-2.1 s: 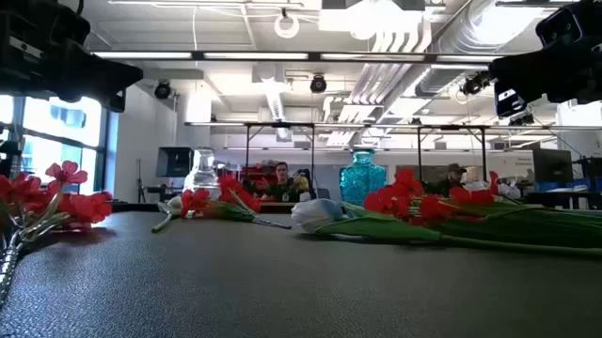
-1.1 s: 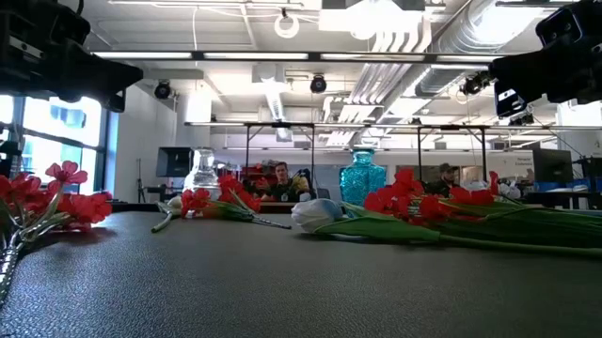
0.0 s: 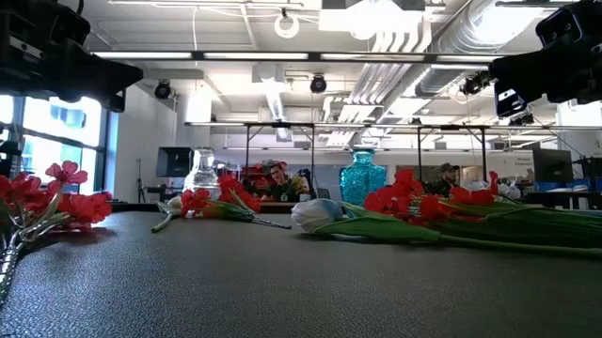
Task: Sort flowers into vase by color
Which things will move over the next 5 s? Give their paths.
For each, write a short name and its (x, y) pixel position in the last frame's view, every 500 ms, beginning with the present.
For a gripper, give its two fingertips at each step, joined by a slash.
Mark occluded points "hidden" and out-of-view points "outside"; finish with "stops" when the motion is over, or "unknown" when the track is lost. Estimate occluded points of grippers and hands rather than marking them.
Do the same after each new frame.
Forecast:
right gripper: (488, 69)/(489, 64) (488, 69)/(489, 64) (488, 69)/(489, 64) (487, 65)/(489, 59) (484, 41)/(488, 33) (462, 57)/(464, 49) (434, 138)/(425, 132) (452, 202)/(430, 198) (469, 208)/(449, 204) (507, 207)/(491, 203) (510, 213)/(494, 207)

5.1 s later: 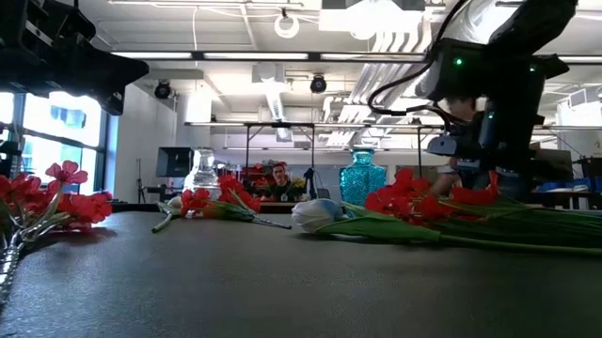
red flower bunch with long stem: (440, 195) (435, 183) (400, 114) (373, 20) (355, 54) (354, 68) (349, 92) (347, 108) (350, 109) (352, 108) (350, 99)
right gripper: (510, 214)/(493, 208) (477, 198)/(468, 194) (415, 132)/(410, 127) (365, 51)/(364, 45) (349, 86)/(348, 80) (350, 94)/(349, 88) (351, 106)/(350, 100) (351, 114)/(350, 108) (351, 124)/(349, 118) (351, 135)/(348, 130) (352, 125)/(349, 119)

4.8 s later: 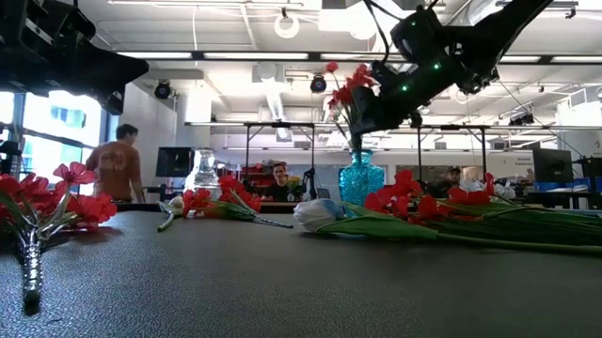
red flower bunch with long stem: (352, 107) (347, 86) (346, 100) (345, 105) (342, 105) stops
white tulip: (171, 211) (171, 211) (171, 211) (171, 211) (171, 211) (171, 211) (171, 211) (171, 211) (173, 211) (159, 209) (134, 207)
left gripper: (149, 65)/(149, 70) (148, 64)/(148, 69) (148, 64)/(148, 69) (148, 64)/(148, 69) (148, 64)/(148, 69) (155, 114)/(158, 114) (163, 164)/(167, 158) (153, 195)/(169, 189) (160, 210)/(178, 209) (158, 209)/(170, 210) (141, 206)/(147, 204)
right gripper: (353, 134)/(350, 129) (350, 111)/(347, 105) (349, 127)/(342, 103) (348, 125)/(338, 93) (363, 105)/(364, 63) (353, 118)/(351, 93) (342, 131)/(338, 124) (330, 129)/(326, 123) (325, 129)/(322, 123) (326, 120)/(322, 115) (327, 106)/(324, 100)

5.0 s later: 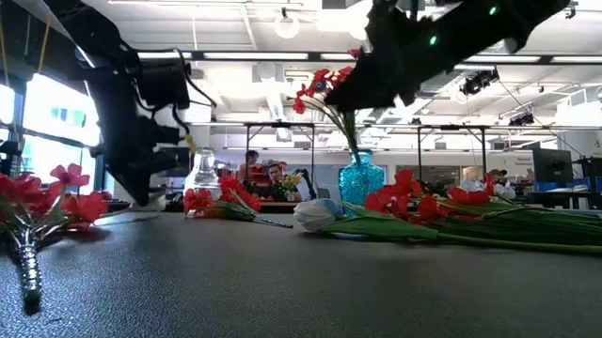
white tulip: (134, 207) (144, 167) (192, 73) (206, 61) (215, 60) (214, 82) (209, 111) (204, 117) (199, 122) stops
left gripper: (141, 206)/(147, 204) (159, 154)/(165, 151) (201, 42)/(205, 38) (202, 56)/(212, 34) (204, 71)/(216, 38) (201, 86)/(215, 60) (198, 94)/(211, 79) (198, 72)/(205, 61) (198, 51)/(200, 44) (204, 75)/(207, 69) (207, 90)/(212, 85)
right gripper: (327, 106)/(324, 100) (340, 78)/(335, 71) (340, 78)/(335, 71) (339, 75)/(335, 68) (339, 73)/(335, 66) (339, 73)/(335, 66) (345, 77)/(341, 70) (362, 88)/(357, 82) (379, 99)/(373, 93) (471, 165)/(449, 160) (517, 199)/(489, 195)

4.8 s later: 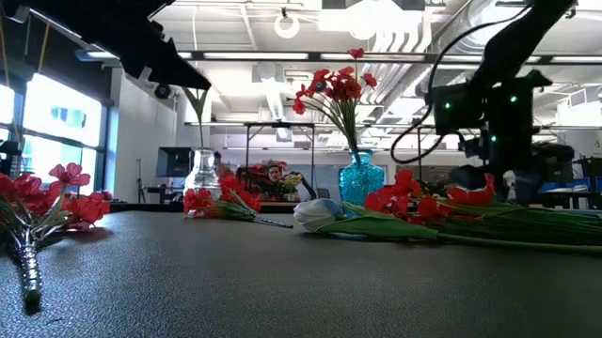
white flower bunch: (509, 197) (490, 186) (471, 176) (433, 80) (391, 17) (353, 4) (323, 11) (312, 16) (305, 23) stops
left gripper: (207, 90)/(212, 84) (207, 91)/(212, 85) (208, 91)/(212, 85) (216, 79)/(220, 73) (258, 44)/(260, 37) (285, 7)/(291, 4) (304, 0)/(313, 0) (311, 0)/(320, 0) (307, 5)/(319, 0) (306, 6)/(316, 0) (308, 4)/(312, 0)
right gripper: (527, 205)/(494, 201) (502, 191)/(481, 187) (477, 177)/(468, 174) (436, 91)/(432, 85) outside (340, 0)/(340, 0) (313, 0)/(313, 0) (300, 2)/(300, 0) (293, 13)/(293, 7) (292, 18)/(290, 7) (293, 19)/(290, 2)

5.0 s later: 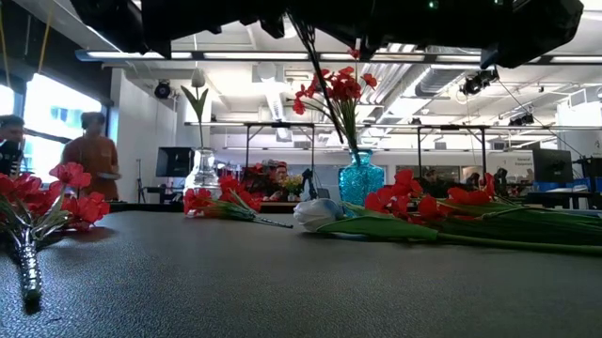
white flower bunch: (303, 24) (244, 19) (185, 36) (199, 73) (201, 91) (196, 100) (182, 89) (179, 75) (188, 84) (190, 111) (191, 111)
left gripper: (308, 4)/(312, 0) (273, 18)/(275, 11) (202, 32)/(204, 27) (214, 81)/(217, 76) (212, 87)/(217, 84) (202, 91)/(208, 88) (182, 80)/(188, 78) (180, 65)/(185, 61) (185, 65)/(196, 63) (179, 59)/(202, 59) (188, 69)/(205, 58)
right gripper: (293, 19)/(290, 2) (329, 0)/(331, 0) (313, 18)/(307, 0) (312, 8)/(311, 0) (312, 8)/(311, 0) (313, 16)/(309, 3) (314, 34)/(301, 17) (314, 52)/(301, 44) (314, 66)/(308, 59) (310, 70)/(305, 63) (268, 113)/(269, 74)

